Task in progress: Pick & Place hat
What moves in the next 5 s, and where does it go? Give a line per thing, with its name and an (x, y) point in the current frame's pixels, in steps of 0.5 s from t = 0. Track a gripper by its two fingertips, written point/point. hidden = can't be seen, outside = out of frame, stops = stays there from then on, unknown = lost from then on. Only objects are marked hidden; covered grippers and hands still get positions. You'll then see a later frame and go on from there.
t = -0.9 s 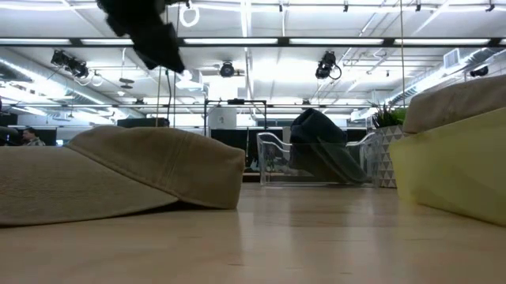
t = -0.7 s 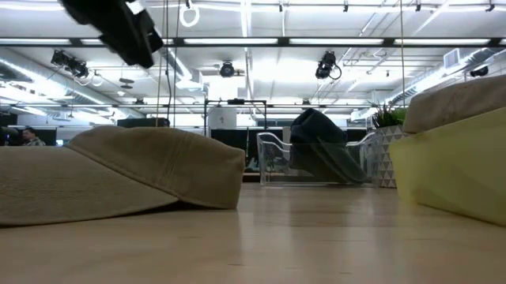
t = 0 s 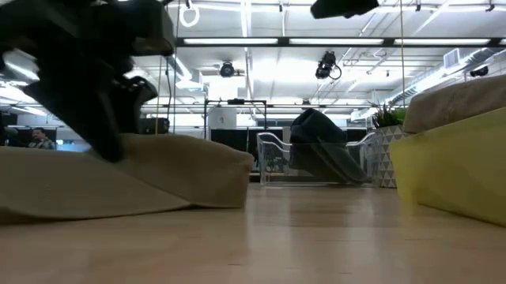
tan baseball cap: (117, 177) (146, 172) (146, 173) (144, 175) (156, 174) (191, 153) (244, 130) (300, 96) (373, 20) (446, 28) (487, 72)
robot's left gripper: (141, 160)/(121, 161) (217, 97)/(217, 96) (186, 133)/(180, 129) (196, 114)/(189, 105) (171, 162)/(161, 162) (235, 113)/(235, 112) (241, 91)/(241, 91) (238, 99)/(240, 96) (237, 101)/(241, 99) (236, 102)/(240, 101) (237, 105)/(244, 102)
robot's right gripper: outside/(317, 13) (270, 51)/(265, 66) (248, 97)/(247, 104) (243, 101)/(240, 111) (246, 100)/(241, 112) (242, 91)/(237, 105) (256, 107)/(253, 111) (295, 97)/(294, 97) outside outside outside

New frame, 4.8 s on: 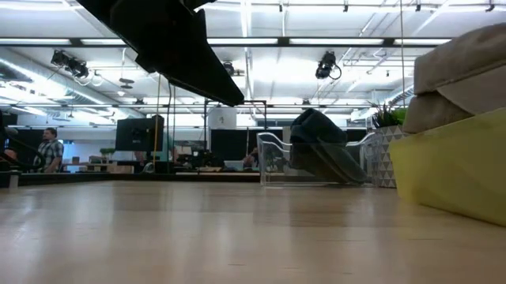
tan baseball cap: (486, 69) (488, 76) (490, 83) (490, 93) (498, 128) (494, 120) stops
khaki baseball cap: (478, 126) (478, 129) (478, 132) (478, 134) (486, 154) hidden hidden hidden hidden hidden hidden
robot's left gripper: (236, 102)/(241, 101) (241, 109)/(250, 106) (242, 110)/(252, 108) (242, 110)/(252, 108) (227, 50)/(231, 46) (159, 15)/(160, 11) (130, 37)/(127, 33) (139, 39)/(136, 34) (143, 62)/(140, 58) (143, 88)/(141, 85) (143, 88)/(141, 85)
robot's right gripper: outside outside outside outside outside outside outside (426, 18)/(426, 19) (416, 48)/(415, 48) stops

